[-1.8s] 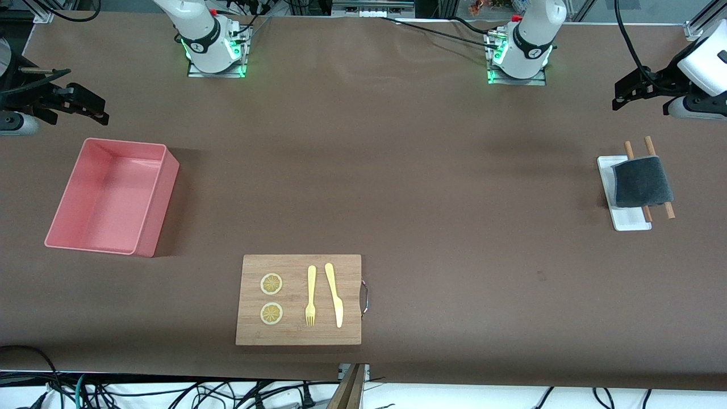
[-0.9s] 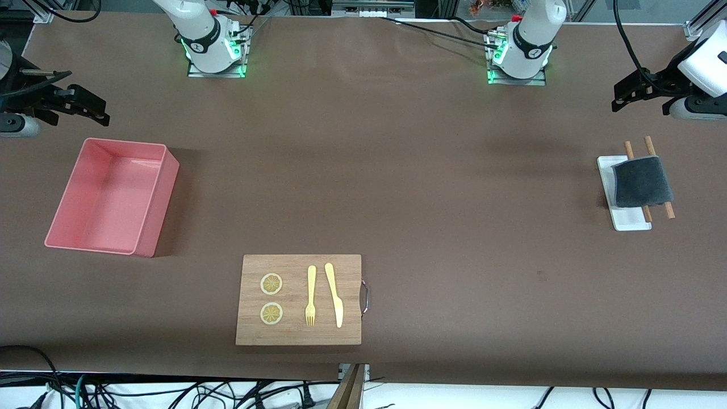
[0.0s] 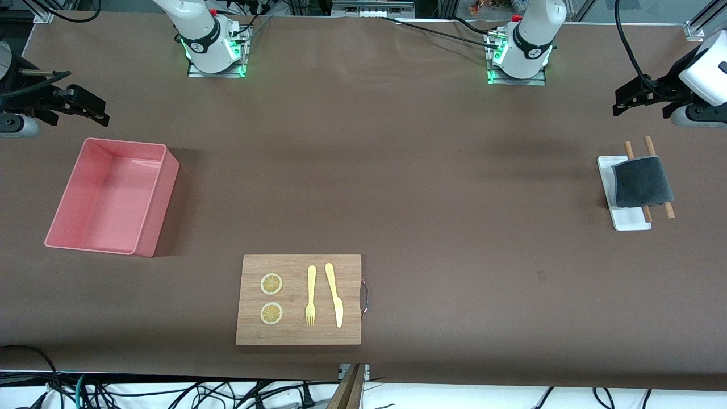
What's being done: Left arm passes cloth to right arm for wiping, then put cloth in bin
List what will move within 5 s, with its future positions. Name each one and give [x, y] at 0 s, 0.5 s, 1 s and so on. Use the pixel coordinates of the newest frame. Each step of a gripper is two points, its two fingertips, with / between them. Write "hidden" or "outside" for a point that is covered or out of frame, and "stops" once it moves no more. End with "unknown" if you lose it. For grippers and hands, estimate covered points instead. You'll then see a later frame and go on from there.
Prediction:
robot's left gripper: [616, 111]/[662, 113] [611, 119]/[656, 121] [614, 122]/[658, 122] [617, 123]/[661, 123] [624, 143]/[664, 152] [636, 162]/[665, 183] [640, 189]/[656, 218] [651, 188]/[665, 217] [651, 188]/[664, 215] [652, 192]/[660, 208] [651, 192]/[658, 207]
robot's right gripper: [58, 121]/[105, 122] [57, 121]/[104, 122] [56, 121]/[103, 122] [56, 121]/[103, 122] [63, 124]/[107, 124] [76, 133]/[118, 133] [83, 137]/[125, 137] [87, 137]/[128, 136] stops

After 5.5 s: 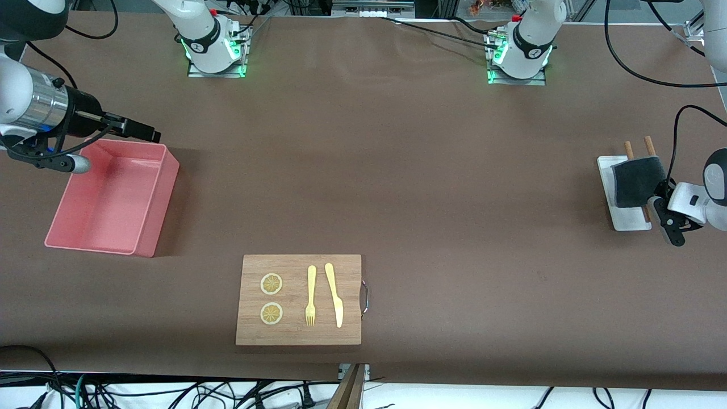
dark grey cloth: [641, 182] [641, 184] [630, 186] [563, 176] [465, 157] [391, 148] [357, 157] [351, 159] [354, 159] [358, 158] [360, 155]
robot's left gripper: [654, 198]/[655, 200] [655, 194]/[655, 195] [661, 184]/[661, 185] [580, 168]/[580, 169] [463, 144]/[464, 144] [406, 147]/[407, 147] [371, 157]/[371, 156] [367, 157]/[367, 156] [367, 157]/[367, 157] [367, 157]/[367, 157] [363, 164]/[373, 152]
robot's right gripper: [121, 129]/[157, 138] [138, 123]/[170, 138] [162, 119]/[193, 137] [191, 120]/[216, 145] [236, 120]/[257, 150] [270, 117]/[289, 149] [296, 115]/[311, 149] [311, 112]/[320, 150] [335, 123]/[342, 161] [346, 138]/[349, 153] [347, 146]/[347, 146]

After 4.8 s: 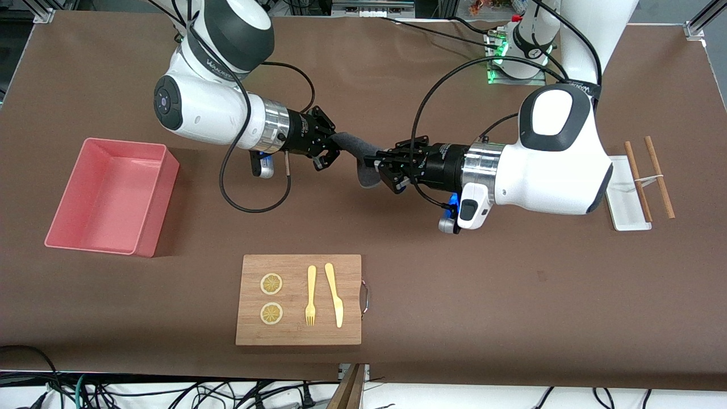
dark grey cloth: [359, 157] [356, 153] [348, 154] [349, 161] [343, 171] [353, 178] [361, 182] [350, 189] [317, 192] [276, 198] [248, 203]
robot's left gripper: [366, 159]/[369, 155] [368, 177]/[387, 151] [428, 185]/[450, 161] [469, 178]/[501, 164] [525, 133]/[565, 130] [576, 112]/[620, 112] [620, 140]/[667, 151] [605, 140]/[649, 143] [604, 142]/[648, 143] [592, 142]/[636, 141] [601, 143]/[645, 140]
robot's right gripper: [347, 145]/[348, 146] [347, 146]/[347, 146] [349, 134]/[349, 134] [335, 148]/[335, 149] [318, 164]/[319, 164] [334, 172]/[335, 172] [342, 176]/[342, 176] [321, 187]/[322, 187] [292, 191]/[293, 191] [238, 200]/[239, 200] [203, 207]/[203, 207]

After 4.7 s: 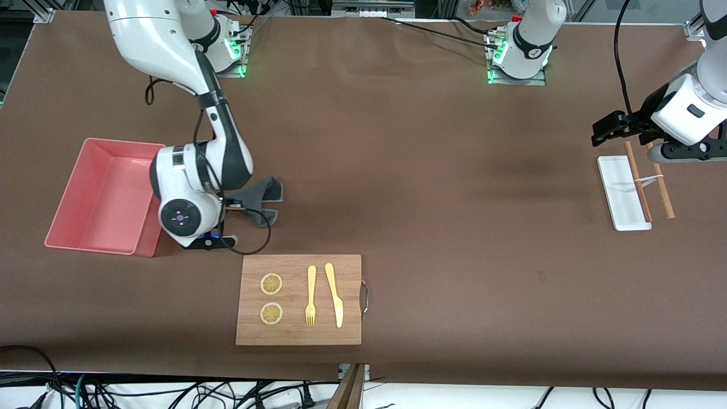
dark grey cloth: [256, 201] [243, 203] [275, 204] [309, 201] [325, 195] [308, 192] [251, 200] [207, 184] [135, 164] [91, 162] [109, 175]
robot's left gripper: [595, 142]/[639, 140] [600, 145]/[644, 142] [597, 153]/[642, 151] [597, 155]/[641, 153] [600, 157]/[645, 155] stops
robot's right gripper: [221, 204]/[222, 204] [211, 206]/[212, 206] [271, 200]/[271, 200] [322, 191]/[323, 191] [331, 191]/[331, 191] [274, 197]/[274, 197] [214, 202]/[215, 202] [180, 172]/[181, 172] [101, 151]/[102, 151] [45, 155]/[46, 154] [75, 175]/[75, 175]

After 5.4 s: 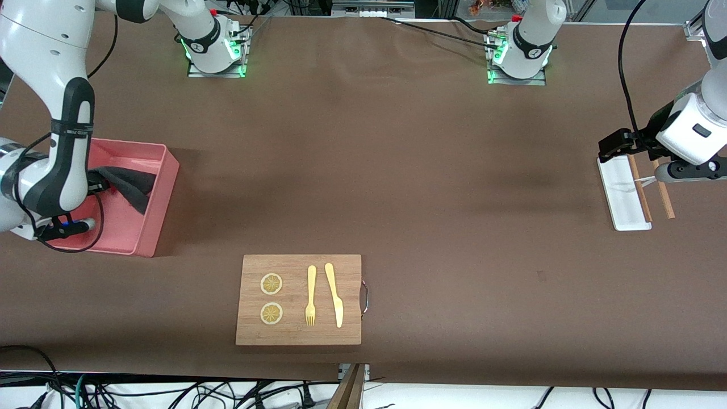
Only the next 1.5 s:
robot's right gripper: [97, 185]/[105, 184] [92, 195]/[121, 188] [88, 181]/[123, 177] [88, 138]/[132, 137]

